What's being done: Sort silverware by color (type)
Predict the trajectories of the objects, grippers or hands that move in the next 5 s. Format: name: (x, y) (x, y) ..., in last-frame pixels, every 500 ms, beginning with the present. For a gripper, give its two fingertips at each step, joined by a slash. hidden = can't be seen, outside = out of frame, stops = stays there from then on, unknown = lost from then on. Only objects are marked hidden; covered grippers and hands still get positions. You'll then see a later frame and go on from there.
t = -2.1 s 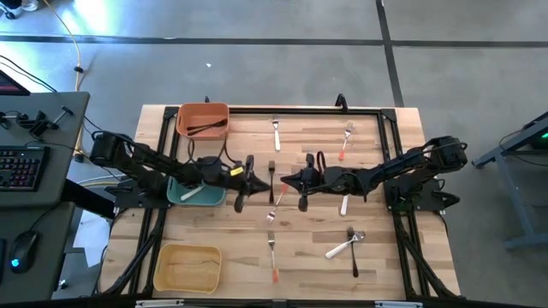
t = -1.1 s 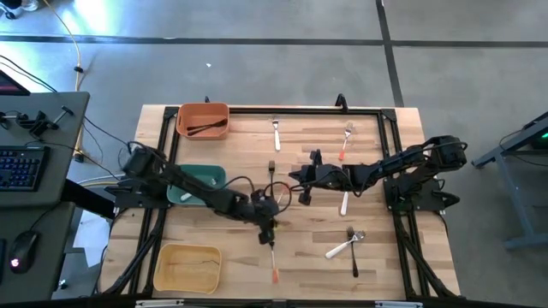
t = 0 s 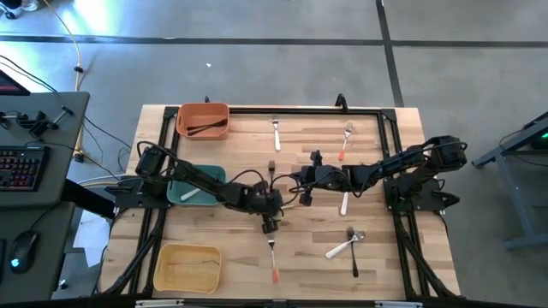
pink-handled fork: (277, 204) (258, 203) (239, 202) (219, 201) (210, 198) (204, 197) hidden hidden hidden hidden hidden
robot's left gripper: (275, 210)/(275, 211) (267, 210)/(267, 210) (237, 203)/(237, 203) (209, 198)/(209, 198) (200, 198)/(200, 198) (189, 196)/(189, 197) (202, 198)/(202, 199) (246, 211)/(246, 211) (253, 205)/(253, 205) (261, 205)/(261, 205) (261, 202)/(261, 202)
robot's right gripper: (290, 176)/(290, 176) (290, 177)/(290, 177) (291, 177)/(291, 177) (291, 177)/(291, 177) (291, 177)/(291, 177) (291, 177)/(291, 177) (291, 177)/(291, 177) (291, 177)/(291, 177) (295, 185)/(295, 185) (323, 224)/(323, 222) (343, 254)/(344, 243)

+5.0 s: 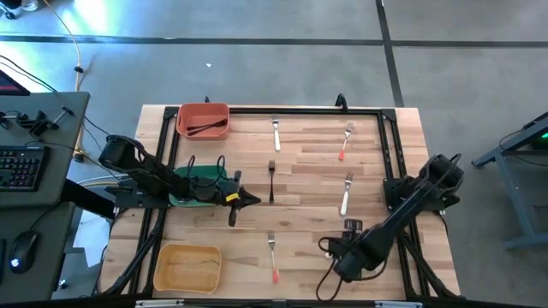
white-handled fork: hidden hidden hidden hidden hidden hidden (299, 226) (289, 221) (274, 213) (261, 206) hidden
robot's left gripper: (261, 202)/(261, 202) (261, 202)/(261, 202) (261, 202)/(261, 202) (261, 202)/(261, 202) (262, 198)/(262, 198) (265, 197)/(265, 197) (265, 198)/(265, 198) (265, 206)/(264, 211) (271, 203)/(269, 213) (270, 209)/(270, 210) (252, 192)/(252, 193)
robot's right gripper: (343, 254)/(344, 243) (342, 250)/(341, 242) (342, 248)/(342, 245) (344, 247)/(344, 245) (337, 238)/(337, 236) (332, 239)/(332, 238) (307, 235)/(307, 234) (273, 206)/(273, 206) (263, 204)/(263, 204) (261, 201)/(261, 201) (282, 182)/(282, 182)

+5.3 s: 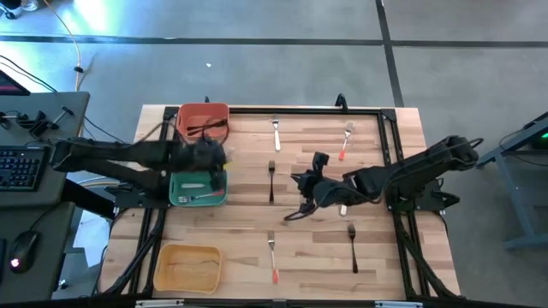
robot's left gripper: (230, 159)/(231, 160) (206, 126)/(207, 127) (204, 124)/(205, 125) (203, 126)/(204, 127) (203, 126)/(204, 127) (203, 127)/(203, 128) (207, 133)/(207, 134) (197, 147)/(197, 148) (193, 169)/(193, 170) (197, 179)/(197, 180) (200, 177)/(200, 178)
robot's right gripper: (292, 174)/(292, 174) (290, 169)/(290, 169) (287, 160)/(287, 160) (288, 141)/(288, 141) (286, 145)/(286, 145) (288, 139)/(288, 139) (297, 121)/(297, 121) stops

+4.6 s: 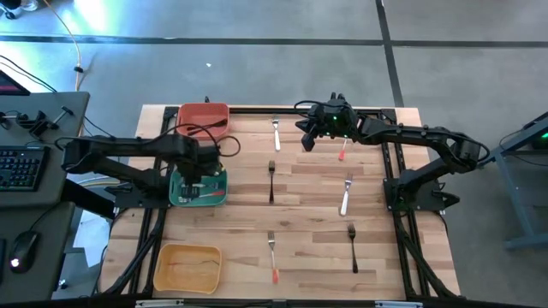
pink-handled fork: (201, 196) (201, 196) (201, 195) (204, 190) (204, 186) (205, 186) (205, 186) (207, 184) (206, 191) (200, 211) hidden
robot's left gripper: (197, 179)/(197, 180) (200, 178)/(200, 179) (201, 178)/(201, 179) (198, 174)/(197, 177) (201, 184)/(201, 184) (199, 188)/(201, 193) (200, 186)/(201, 191) (201, 188)/(201, 189) (203, 179)/(203, 179) (188, 198)/(188, 198) (182, 250)/(182, 250)

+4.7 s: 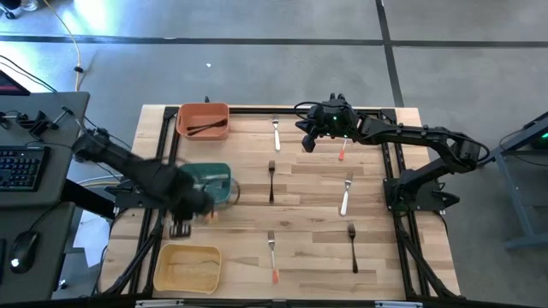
pink-handled fork: (198, 219) hidden hidden hidden (193, 276) stops
pink-handled fork: (345, 141) (345, 141) (345, 141) (345, 141) (345, 141) (345, 141) (345, 141) (345, 141) (345, 141) (343, 142) (316, 137)
robot's left gripper: (187, 220)/(187, 220) (178, 265)/(178, 265) (181, 281)/(181, 281) (182, 280)/(181, 284) (177, 265)/(177, 265) (211, 196)/(211, 196) (231, 150)/(231, 150) (229, 142)/(229, 142) (224, 131)/(224, 131) (225, 133)/(225, 133) (227, 136)/(227, 136)
robot's right gripper: (296, 125)/(296, 125) (296, 125)/(296, 125) (296, 125)/(296, 125) (296, 125)/(296, 125) (296, 124)/(296, 124) (296, 125)/(296, 125) (321, 141)/(321, 141) (348, 126)/(355, 126) (344, 135)/(351, 135) (344, 137)/(344, 137) (314, 135)/(314, 135)

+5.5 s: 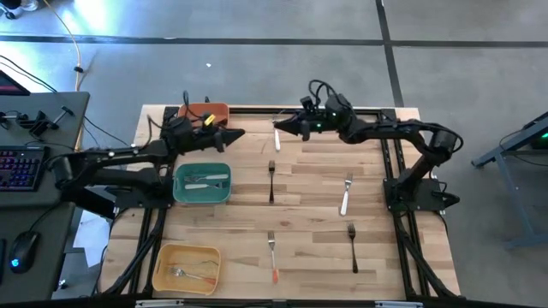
pink-handled fork: (272, 129) (266, 130) (267, 134) (268, 131) (270, 127) (270, 123) (270, 122) (270, 122) (269, 122) (265, 122) (260, 122)
robot's left gripper: (245, 131)/(245, 132) (271, 137)/(271, 140) (273, 137)/(274, 140) (266, 135)/(266, 138) (268, 122)/(267, 125) (269, 121)/(269, 124) (269, 120)/(270, 123) (269, 120)/(270, 124) (274, 118)/(275, 122) (275, 121)/(275, 122) (263, 124)/(263, 124)
robot's right gripper: (274, 125)/(274, 125) (266, 130)/(266, 130) (266, 130)/(266, 130) (267, 124)/(267, 124) (269, 117)/(269, 117) (269, 116)/(269, 116) (269, 116)/(269, 116) (269, 116)/(269, 116) (269, 116)/(269, 116) (269, 116)/(269, 116) (273, 115)/(273, 114)

